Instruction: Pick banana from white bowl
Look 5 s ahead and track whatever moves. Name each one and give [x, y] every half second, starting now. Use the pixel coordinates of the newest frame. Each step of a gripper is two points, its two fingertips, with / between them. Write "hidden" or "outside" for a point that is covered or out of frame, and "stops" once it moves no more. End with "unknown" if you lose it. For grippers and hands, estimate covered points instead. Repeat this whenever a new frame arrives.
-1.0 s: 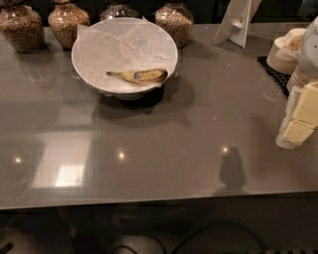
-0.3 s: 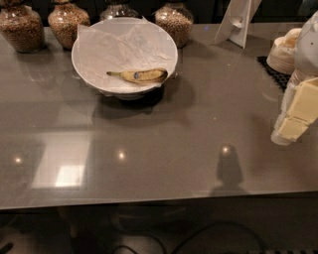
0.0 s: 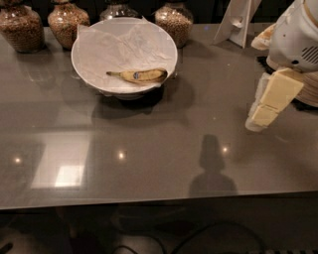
robot gripper: [259, 125]/[253, 128] [209, 100]/[205, 103] [158, 85]/[157, 86] [152, 83]/[152, 83] [138, 76]/[138, 74] [132, 79]/[134, 74] [127, 82]/[130, 74] [127, 88]/[132, 74] [131, 90]/[135, 74] [135, 89]/[138, 74] [138, 85]/[140, 72]

